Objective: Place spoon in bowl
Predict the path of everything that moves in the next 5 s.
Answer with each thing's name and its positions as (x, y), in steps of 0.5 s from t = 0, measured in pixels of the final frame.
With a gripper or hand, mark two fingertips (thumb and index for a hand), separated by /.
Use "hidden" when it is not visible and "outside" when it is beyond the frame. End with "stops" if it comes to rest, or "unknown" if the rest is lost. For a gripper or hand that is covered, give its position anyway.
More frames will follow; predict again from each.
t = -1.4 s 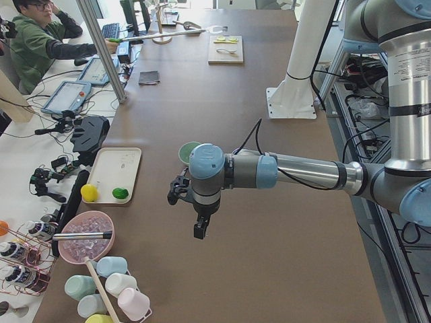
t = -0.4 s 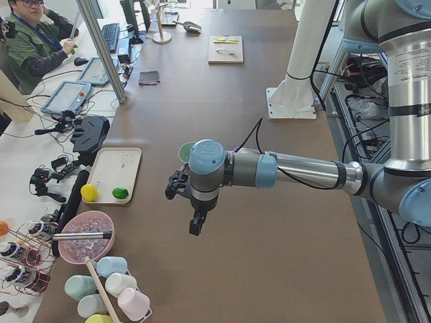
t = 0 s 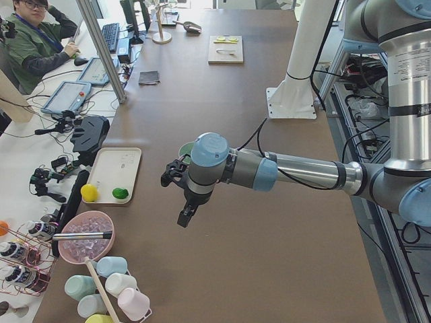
green bowl: (191, 153) hidden hidden hidden hidden hidden hidden hidden (196, 113) (205, 106) (210, 102)
reacher stick with green handle: (78, 30) (82, 31) (86, 32) (89, 32) (89, 33) (88, 34) stops
hand on the left: (47, 9)/(44, 5) (43, 12)/(40, 7) (39, 14)/(35, 8) (38, 19)/(33, 13) (44, 30)/(40, 27) (52, 37)/(52, 36) (60, 44)/(64, 46) (62, 50)/(64, 56) (58, 52)/(56, 63) stops
hand on the right: (73, 44)/(79, 48) (73, 45)/(79, 49) (74, 45)/(79, 49) (75, 45)/(79, 49) (74, 46)/(79, 50) (72, 47)/(77, 50) (69, 48)/(75, 50) (64, 46)/(68, 49) (58, 43)/(61, 47) stops
robot's left gripper: (184, 224)/(198, 203) (163, 205)/(181, 186) (173, 191)/(186, 172) (178, 185)/(187, 168) (181, 177)/(188, 160) (184, 172)/(190, 157) (188, 165)/(189, 163) (184, 143)/(185, 142) (197, 118)/(197, 117) (207, 109)/(207, 108) (206, 110)/(207, 103)
robot's right gripper: (224, 1)/outside (219, 1)/outside (213, 12)/(213, 7) (211, 25)/(212, 20) stops

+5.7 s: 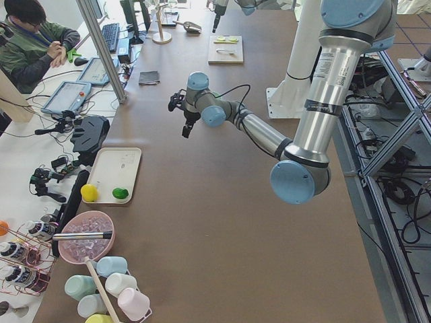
white spoon: (227, 51) (227, 51) (227, 51) (227, 51) (226, 52) (225, 54) (218, 69) (213, 85) (209, 99) stops
robot's left gripper: (186, 138)/(193, 124) (179, 155)/(188, 141) (178, 155)/(188, 141) (178, 155)/(188, 140) (178, 155)/(188, 140) (178, 155)/(188, 141) (179, 156)/(188, 141) (179, 156)/(188, 142) (179, 156)/(188, 142) (179, 157)/(188, 142) (180, 177)/(190, 162)
robot's right gripper: (213, 31)/(214, 26) (217, 43)/(219, 37) (220, 48)/(222, 44) (221, 50)/(223, 46) (223, 50)/(223, 49) (219, 53)/(219, 52) (213, 68)/(214, 67) (207, 86)/(209, 85) (206, 89)/(210, 87) (204, 79)/(211, 72) (205, 56)/(207, 47)

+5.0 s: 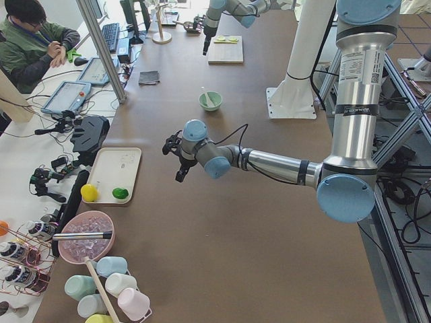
robot's left gripper: (181, 180)/(190, 165) (188, 205)/(197, 188) (181, 223)/(193, 203) (186, 231)/(197, 208) (191, 234)/(201, 211) stops
robot's right gripper: (204, 54)/(207, 45) (205, 30)/(204, 21) (213, 11)/(209, 4) (222, 1)/outside (228, 0)/outside stops

